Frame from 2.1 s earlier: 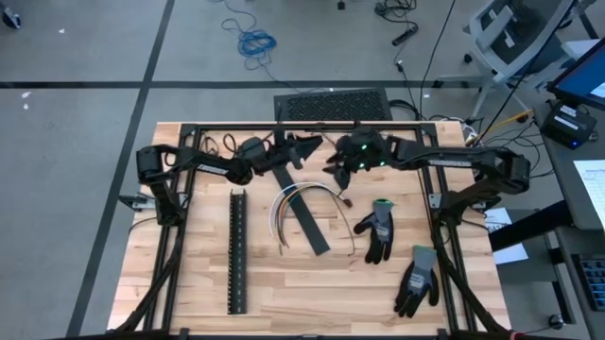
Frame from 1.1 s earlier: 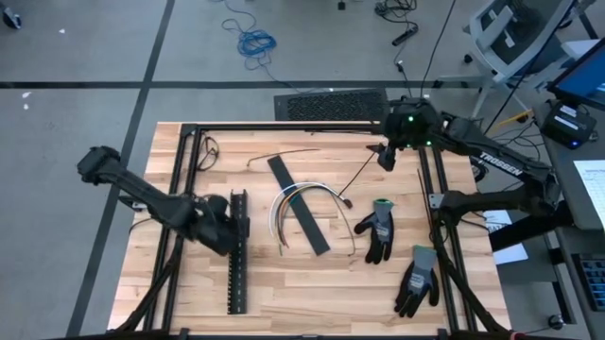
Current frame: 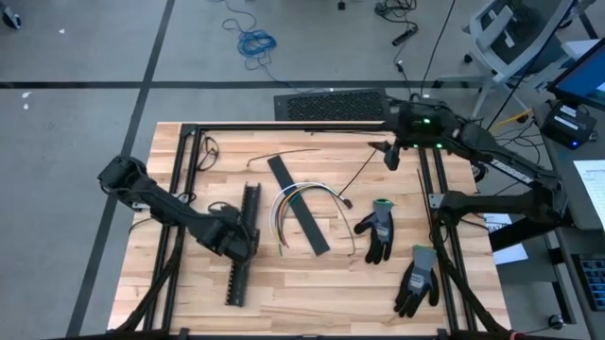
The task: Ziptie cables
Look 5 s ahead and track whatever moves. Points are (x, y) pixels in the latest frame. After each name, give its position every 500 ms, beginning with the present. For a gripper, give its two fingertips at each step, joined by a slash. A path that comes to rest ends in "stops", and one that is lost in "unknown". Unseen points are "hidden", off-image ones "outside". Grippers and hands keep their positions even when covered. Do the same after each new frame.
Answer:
black slotted cable duct: (243, 245) (252, 227) (275, 251) (285, 270) (288, 267) stops
robot's left gripper: (238, 232)/(239, 232) (248, 205)/(248, 205) (273, 249)/(273, 249) (290, 264)/(290, 264) (291, 259)/(291, 259) (299, 250)/(299, 257) (293, 164)/(296, 173) (273, 185)/(276, 193) stops
robot's right gripper: (368, 143)/(373, 130) (395, 133)/(403, 122) (399, 136)/(408, 127) (398, 135)/(408, 125) (398, 136)/(407, 125) (398, 136)/(407, 126) (373, 174)/(378, 163) (353, 194)/(358, 183) (345, 207)/(351, 197) (337, 204)/(343, 194) (345, 202)/(346, 201)

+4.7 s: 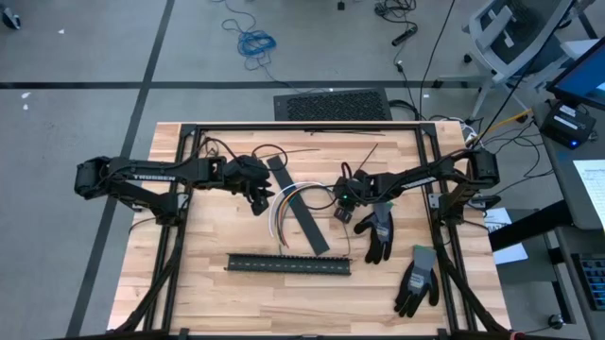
multicolored wire bundle: (296, 196) (298, 195) (299, 188) (298, 181) (295, 179) (294, 178) (295, 180) (294, 177) (301, 164) (306, 150) (310, 140)
black zip tie: (357, 169) (357, 164) (351, 153) (340, 142) (333, 140) (330, 141) (326, 141) (324, 139) (337, 123) (354, 105) (366, 89)
robot's left gripper: (271, 186)/(274, 193) (270, 188)/(273, 195) (288, 168)/(291, 176) (296, 143)/(297, 149) (299, 156)/(297, 160) (300, 157)/(299, 160) (300, 170)/(298, 173) (302, 173)/(300, 177) (300, 181)/(297, 185) (303, 169)/(302, 175) (305, 170)/(305, 176)
robot's right gripper: (343, 202)/(346, 197) (349, 204)/(349, 204) (341, 182)/(341, 182) (332, 169)/(332, 169) (327, 171)/(327, 171) (324, 171)/(324, 171) (325, 171)/(325, 171) (322, 168)/(322, 168) (329, 156)/(329, 156) (344, 135)/(344, 135) (344, 129)/(344, 129)

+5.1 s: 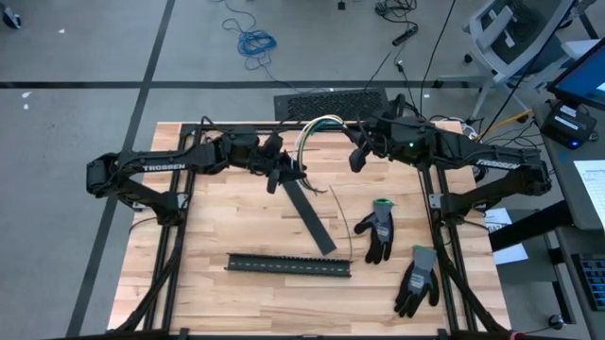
multicolored wire bundle: (311, 138) (315, 129) (318, 125) (320, 119) (323, 114) (320, 106) (320, 100) (318, 99) (317, 96) (317, 91) (317, 86)
black zip tie: (368, 86) (372, 81) (376, 77) (382, 74) (388, 69) (391, 63) (393, 59) (392, 59) (391, 59) (393, 57) (394, 55)
robot's left gripper: (306, 169)/(306, 175) (313, 164)/(315, 171) (315, 165)/(317, 172) (317, 156)/(319, 163) (323, 155)/(325, 162) (320, 143)/(323, 149) (319, 140)/(322, 147) (317, 135)/(320, 141) (322, 136)/(325, 142) (320, 133)/(324, 139) (318, 130)/(322, 136)
robot's right gripper: (344, 127)/(344, 127) (345, 122)/(345, 122) (350, 116)/(350, 116) (357, 109)/(357, 109) (358, 107)/(358, 107) (358, 101)/(358, 101) (359, 96)/(359, 96) (355, 97)/(355, 97) (355, 94)/(355, 94) (357, 88)/(357, 88) (360, 83)/(360, 83)

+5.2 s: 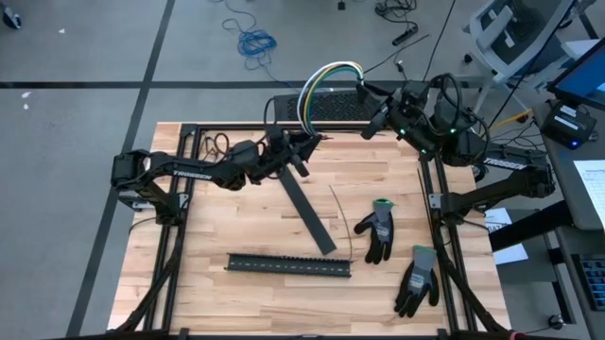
multicolored wire bundle: (318, 84) (317, 88) (318, 96) (320, 107) (323, 111) (326, 108) (322, 110) (325, 110) (323, 111) (319, 108) (319, 106)
black zip tie: (395, 54) (396, 55) (394, 61) (389, 71) (390, 73) (395, 70) (390, 70) (393, 68) (390, 68) stops
robot's left gripper: (317, 129)/(322, 135) (320, 132)/(320, 132) (307, 135)/(307, 136) (307, 136)/(309, 138) (306, 134)/(312, 142) (304, 133)/(309, 140) (315, 141)/(318, 149) (309, 140)/(313, 148) (311, 139)/(314, 148) (312, 133)/(317, 141) (311, 132)/(316, 140)
robot's right gripper: (359, 84)/(359, 84) (359, 84)/(359, 84) (366, 108)/(366, 108) (359, 113)/(359, 113) (362, 110)/(362, 110) (365, 109)/(365, 109) (359, 110)/(359, 110) (363, 110)/(363, 110) (363, 109)/(363, 109) (356, 109)/(356, 109) (358, 106)/(358, 106)

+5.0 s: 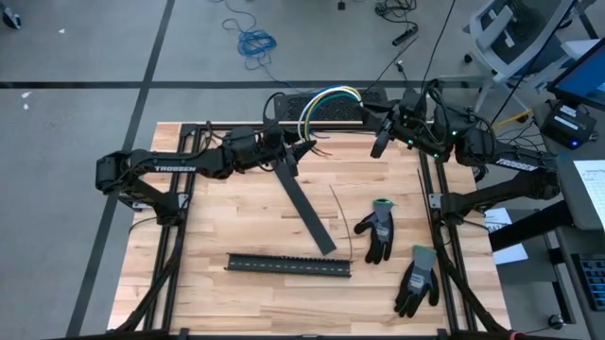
multicolored wire bundle: (319, 106) (326, 101) (317, 113) (331, 111) (329, 112) (320, 113) (328, 110) (330, 114) (324, 111) (317, 106) (319, 94)

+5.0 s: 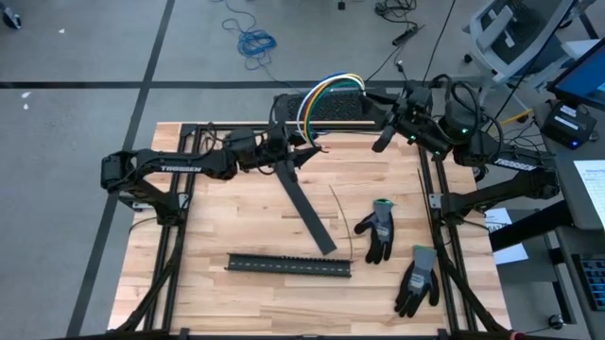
robot's left gripper: (318, 136)/(321, 146) (319, 134)/(323, 145) (309, 126)/(315, 136) (304, 125)/(311, 135) (305, 124)/(312, 134) (311, 133)/(315, 142) (315, 143)/(317, 153) (310, 132)/(315, 143) (311, 131)/(316, 142) (313, 130)/(318, 141) (319, 130)/(324, 141)

